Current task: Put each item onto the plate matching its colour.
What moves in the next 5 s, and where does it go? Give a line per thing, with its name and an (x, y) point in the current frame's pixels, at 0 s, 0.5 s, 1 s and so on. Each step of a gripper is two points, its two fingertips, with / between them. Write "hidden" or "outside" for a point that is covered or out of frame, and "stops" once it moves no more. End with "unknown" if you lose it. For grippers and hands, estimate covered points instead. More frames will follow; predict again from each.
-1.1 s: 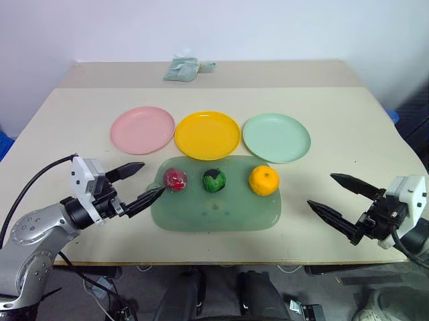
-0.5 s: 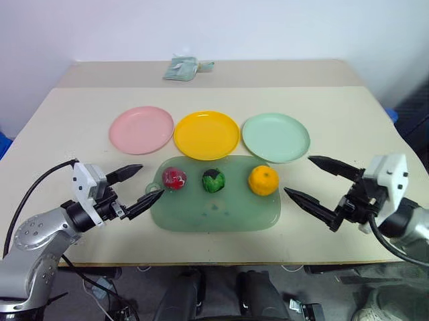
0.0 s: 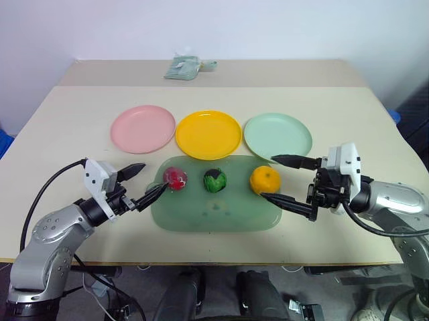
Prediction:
red round fruit: (175, 179) (175, 179) (176, 178) (175, 171) (153, 146) (133, 116) (143, 117) (153, 117) (153, 117) (153, 117) (148, 118)
green toy cabbage: (214, 181) (214, 181) (214, 181) (215, 180) (216, 179) (215, 179) (212, 179) (208, 179) (206, 180) (233, 106) (253, 120)
orange: (264, 181) (264, 181) (264, 181) (265, 180) (265, 180) (264, 180) (262, 179) (259, 178) (259, 178) (259, 178) (255, 177)
left gripper: (146, 164)/(169, 183) (156, 167)/(177, 185) (162, 168)/(182, 186) (167, 165)/(189, 176) (145, 142)/(165, 145) (124, 122)/(139, 130) (132, 148)/(141, 170) (141, 175)/(142, 210) (145, 179)/(149, 215) (144, 175)/(151, 209) (146, 175)/(153, 210)
right gripper: (270, 158)/(259, 194) (263, 162)/(257, 197) (261, 163)/(255, 197) (261, 161)/(254, 194) (259, 152)/(250, 185) (248, 146)/(238, 178) (228, 152)/(216, 182) (208, 159)/(195, 186) (198, 173)/(200, 189) (227, 95)/(222, 109) (252, 114)/(242, 126)

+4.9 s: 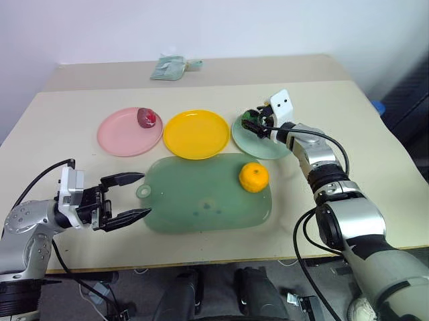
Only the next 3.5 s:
orange: (254, 177) (257, 178) (257, 178) (240, 160) (220, 140) (198, 138) stops
left gripper: (145, 175)/(153, 209) (148, 179)/(155, 213) (152, 176)/(158, 210) (151, 175)/(160, 207) (149, 173)/(162, 202) (143, 162)/(164, 187) (142, 158)/(164, 181) (147, 164)/(167, 188)
right gripper: (249, 112)/(241, 122) (264, 123)/(247, 141) (254, 159)/(241, 180) (238, 143)/(223, 162) (219, 125)/(203, 141) (202, 124)/(183, 141) (263, 139)/(242, 160) (317, 169)/(292, 190)

